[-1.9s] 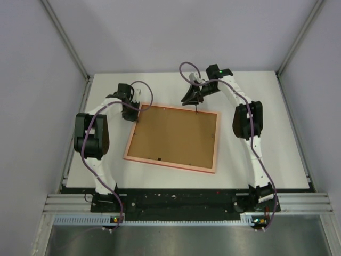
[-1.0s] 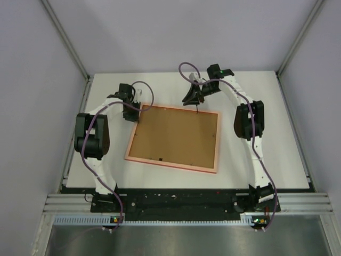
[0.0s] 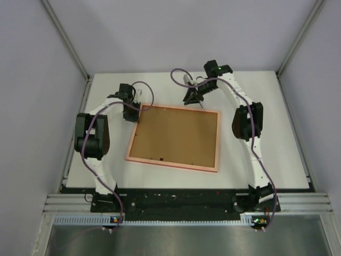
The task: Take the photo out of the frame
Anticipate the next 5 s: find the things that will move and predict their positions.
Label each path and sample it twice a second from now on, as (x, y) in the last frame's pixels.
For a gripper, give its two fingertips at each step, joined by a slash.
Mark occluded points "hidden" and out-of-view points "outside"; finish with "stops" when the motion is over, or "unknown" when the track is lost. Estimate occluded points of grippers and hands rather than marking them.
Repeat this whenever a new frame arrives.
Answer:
dark screwdriver: (197, 98) (195, 98) (192, 100) (191, 102) (192, 102) (190, 102) (190, 102) (190, 101) (191, 100) stops
robot's right gripper: (185, 104)/(184, 102) (184, 104)/(184, 102) (176, 108)/(175, 106) (178, 109)/(178, 107) (180, 109)/(179, 107) (178, 110)/(177, 107) (178, 110)/(177, 108) (177, 109)/(176, 107) (177, 108)/(176, 106) (178, 103)/(178, 101) (179, 100)/(179, 99)

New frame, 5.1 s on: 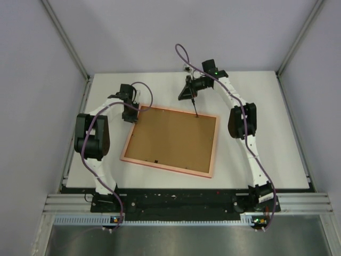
dark screwdriver: (192, 98) (189, 99) (188, 85) (192, 83) (196, 81) (198, 83) (195, 84) (190, 85) (187, 85) (190, 91) (198, 97)
robot's left gripper: (133, 122)/(135, 123) (132, 122)/(134, 123) (132, 123)/(135, 123) (129, 122)/(140, 122) (122, 126)/(136, 128) (125, 130)/(132, 132) (131, 129)/(135, 130) (138, 120)/(140, 121) (140, 122)/(143, 123) (132, 114)/(140, 117) (124, 122)/(133, 125)
robot's right gripper: (179, 99)/(179, 98) (177, 103)/(177, 101) (174, 86)/(175, 84) (180, 90)/(181, 88) (183, 81)/(184, 79) (183, 81)/(185, 80) (182, 80)/(183, 78) (178, 81)/(180, 80) (173, 81)/(175, 80) (179, 92)/(180, 91) (185, 93)/(187, 92)

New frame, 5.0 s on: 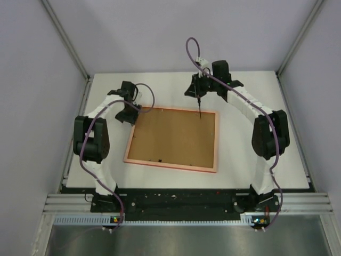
pink wooden picture frame: (174, 137) (174, 137) (174, 137) (174, 137) (176, 137) (184, 139) (184, 139) (184, 139) stops
dark screwdriver: (198, 98) (204, 108) (203, 104) (200, 94) (191, 86) (186, 86) (186, 83) (186, 89) (184, 90) (182, 92) (180, 93)
robot's left gripper: (124, 122)/(133, 125) (126, 123)/(135, 126) (128, 126)/(135, 128) (133, 127)/(135, 128) (142, 114)/(142, 114) (153, 112)/(154, 113) (153, 113)/(155, 113) (153, 113)/(154, 114) (153, 114)/(154, 115) (152, 115)/(153, 116) (151, 117)/(152, 117)
robot's right gripper: (186, 94)/(187, 93) (190, 106)/(192, 105) (189, 102)/(191, 101) (185, 91)/(187, 89) (178, 81)/(179, 80) (175, 81)/(176, 81) (175, 78)/(177, 77) (175, 84)/(177, 83) (172, 86)/(173, 85) (171, 87)/(173, 86) (168, 88)/(170, 87)

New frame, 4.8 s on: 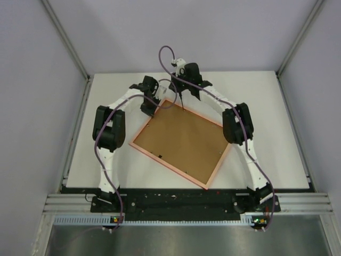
dark screwdriver: (180, 93) (178, 94) (178, 95) (180, 95) (184, 95) (177, 93) (173, 91) (171, 91) (170, 94) (169, 98) (168, 100)
robot's left gripper: (151, 116)/(152, 117) (151, 117)/(152, 118) (150, 117)/(151, 118) (150, 117)/(151, 118) (146, 118)/(147, 118) (145, 119)/(146, 119) (145, 119)/(146, 120) (145, 120)/(146, 120) (144, 121)/(146, 122) stops
robot's right gripper: (169, 88)/(171, 87) (167, 89)/(169, 88) (168, 90)/(170, 88) (175, 86)/(177, 85) (178, 88)/(181, 87) (168, 87)/(170, 86) (161, 84)/(163, 83) (163, 83)/(165, 82) (165, 85)/(167, 84) (170, 83)/(172, 83) (175, 84)/(177, 84)

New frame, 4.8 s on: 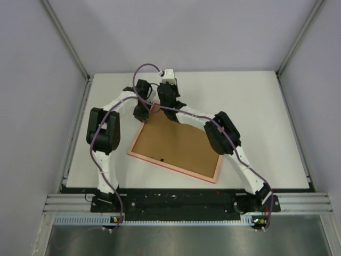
pink wooden picture frame: (178, 141) (178, 141) (178, 141) (178, 140) (178, 139) (179, 136) (180, 128) (181, 124) stops
dark screwdriver: (168, 100) (168, 100) (168, 100) (168, 98) (175, 94) (196, 86) (216, 85) (225, 85) (223, 85) stops
robot's left gripper: (144, 122)/(145, 123) (143, 123)/(144, 123) (143, 123)/(144, 123) (141, 123)/(142, 124) (140, 123)/(142, 123) (140, 121)/(141, 121) (143, 110)/(145, 110) (133, 100)/(145, 103) (127, 129)/(138, 133) (124, 129)/(134, 133) (121, 125)/(131, 129)
robot's right gripper: (173, 84)/(176, 84) (177, 84)/(180, 85) (178, 85)/(180, 85) (180, 87)/(182, 87) (177, 86)/(179, 86) (193, 78)/(196, 77) (210, 77)/(213, 76) (222, 81)/(225, 81) (220, 76)/(222, 76) (223, 76)/(226, 75) (221, 81)/(223, 81)

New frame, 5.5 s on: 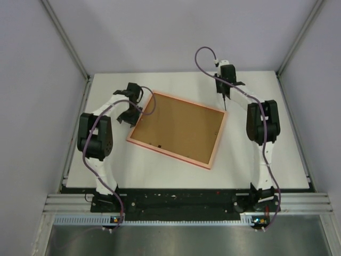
pink wooden picture frame: (179, 128) (178, 132) (178, 135) (178, 137) (178, 137) (179, 135) (179, 134) (180, 138) (181, 141) stops
dark screwdriver: (223, 92) (224, 100) (225, 107) (224, 109) (223, 107) (221, 108) (218, 117) (211, 126) (207, 116) (202, 90) (190, 90)
robot's left gripper: (121, 123)/(130, 127) (124, 120)/(132, 123) (130, 110)/(139, 113) (121, 101)/(131, 104) (110, 134)/(119, 137) (115, 131)/(124, 135) (120, 118)/(128, 121) (130, 110)/(138, 114) (135, 105)/(144, 110) (129, 108)/(139, 112) (136, 124)/(146, 128)
robot's right gripper: (219, 88)/(221, 87) (219, 96)/(221, 96) (219, 106)/(221, 105) (224, 93)/(226, 93) (220, 92)/(223, 92) (218, 103)/(220, 102) (214, 109)/(216, 108) (203, 122)/(205, 121) (203, 114)/(205, 114) (195, 79)/(197, 79) (181, 79)/(183, 79)

